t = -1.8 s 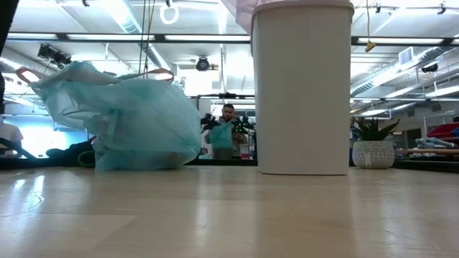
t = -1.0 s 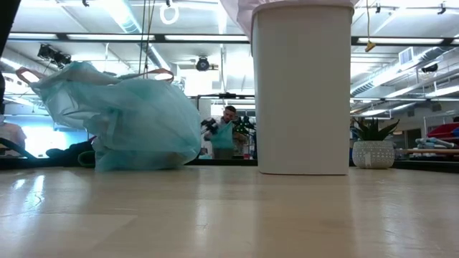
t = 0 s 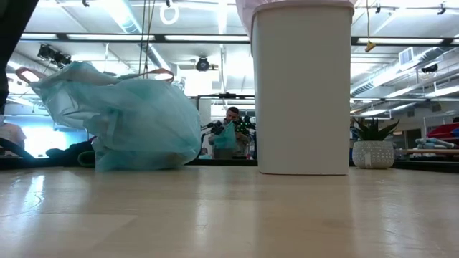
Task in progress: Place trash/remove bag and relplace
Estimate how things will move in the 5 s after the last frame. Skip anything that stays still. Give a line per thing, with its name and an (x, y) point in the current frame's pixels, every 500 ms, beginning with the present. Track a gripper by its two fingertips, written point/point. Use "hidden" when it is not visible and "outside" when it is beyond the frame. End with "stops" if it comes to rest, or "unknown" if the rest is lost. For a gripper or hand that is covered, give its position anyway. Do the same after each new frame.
pink trash bag: (294, 7) (290, 10) (290, 11) (290, 11) (292, 11) (291, 14) (293, 20) (296, 24) (294, 25) (289, 25) (294, 23)
robot's left gripper: outside (240, 3)/(240, 3) (244, 7)/(244, 7) (246, 4)/(246, 4) (246, 3)/(247, 3) (234, 16)/(234, 16) (239, 46)/(239, 46) (241, 51)/(241, 51) (241, 39)/(241, 39) (221, 50)/(221, 50) (225, 76)/(225, 76)
robot's right gripper: outside outside outside outside outside (321, 10)/(321, 10) (325, 46)/(325, 46) (338, 62)/(338, 62) (320, 53)/(320, 53) (318, 63)/(318, 63) (328, 70)/(328, 70)

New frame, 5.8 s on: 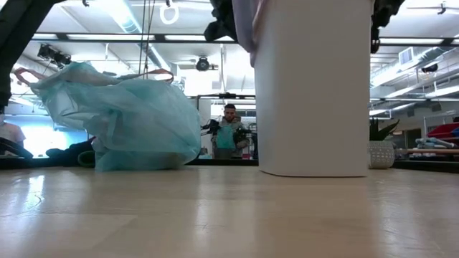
white trash bin: (313, 80) (316, 78) (320, 77) (320, 77) (320, 76) (329, 71) (342, 61) (352, 49) (357, 39) (361, 34) (338, 38)
pink trash bag: (301, 20) (303, 18) (306, 16) (306, 16) (306, 15) (313, 11) (327, 6) (341, 1) (343, 0) (342, 0) (330, 0)
robot's left gripper: (250, 49)/(250, 49) (251, 47)/(251, 47) (252, 44)/(252, 44) (252, 44)/(252, 44) (251, 45)/(251, 45) (254, 38)/(254, 38) (260, 19)/(260, 18) outside outside (232, 22)/(232, 21) (248, 28)/(248, 27)
robot's right gripper: (345, 42)/(345, 42) (369, 25)/(369, 27) outside outside/(355, 4) outside outside outside outside outside outside outside

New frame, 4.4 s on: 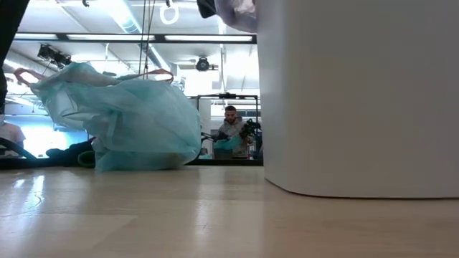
white trash bin: (366, 34) (343, 37) (342, 42) (356, 47) (368, 47) (376, 38) (383, 31) stops
pink trash bag: (344, 0) (332, 0) (337, 0) (353, 1) (365, 1) (369, 1) (373, 0) stops
robot's left gripper: (231, 22)/(231, 22) (243, 22)/(243, 22) (263, 29)/(263, 29) (288, 18)/(289, 17) (278, 19)/(278, 18) (274, 0)/outside (264, 8)/(264, 8) outside outside outside outside
robot's right gripper: outside outside outside outside outside/(453, 26) outside outside outside outside outside outside

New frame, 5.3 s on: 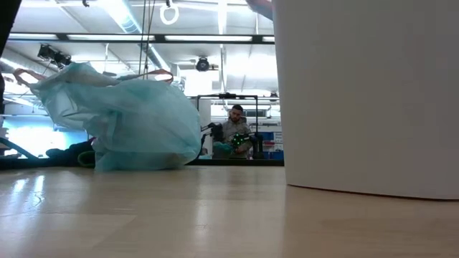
white trash bin: (384, 30) (384, 30) (412, 40) (425, 40) (434, 39) (443, 39) (451, 39) (457, 39) stops
pink trash bag: (373, 0) hidden (405, 0) hidden hidden hidden (446, 0) (442, 0) (443, 0) (450, 0) (450, 0)
robot's left gripper: outside outside outside outside outside outside outside outside (346, 23)/(348, 20) (354, 28)/(356, 26) (351, 31)/(353, 29)

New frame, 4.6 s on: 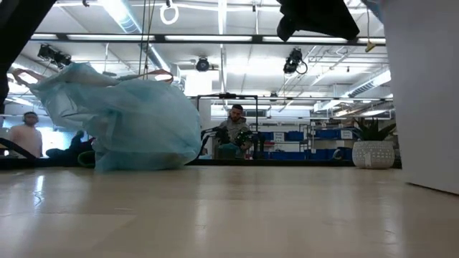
white trash bin: (458, 39) (457, 39) (457, 39) (457, 39) (457, 39) (456, 39) (449, 36) (413, 34) (344, 37) (303, 39) (305, 39)
pink trash bag: (452, 0) (450, 0) (450, 0) (450, 0) (450, 0) (449, 0) (441, 0) (405, 0) (336, 0) (294, 0) (295, 0)
robot's left gripper: (352, 30)/(354, 28) (350, 32)/(352, 30) (339, 41)/(341, 39) (331, 29)/(333, 27) (329, 31)/(331, 29) (328, 32)/(330, 30) (337, 22)/(339, 20) (317, 33)/(319, 32) outside (221, 23)/(222, 23) (218, 23)/(218, 22)
robot's right gripper: outside outside outside outside outside outside outside outside (395, 10)/(395, 10) (353, 29)/(353, 29) (345, 57)/(345, 57)

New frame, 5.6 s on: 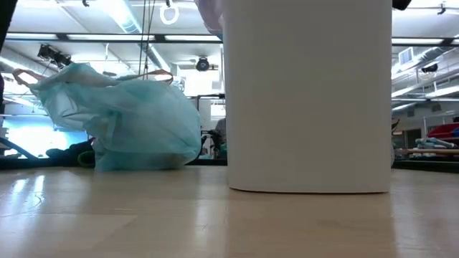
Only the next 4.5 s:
robot's left gripper: outside outside outside outside outside (149, 19)/(149, 18) (154, 24)/(153, 23) (130, 21)/(129, 18) (127, 31)/(126, 29) (126, 38)/(125, 36)
robot's right gripper: (371, 2)/(367, 11) outside outside outside outside outside/(403, 4) outside/(382, 2) outside/(380, 3) (372, 10)/(368, 19) (362, 42)/(359, 49)

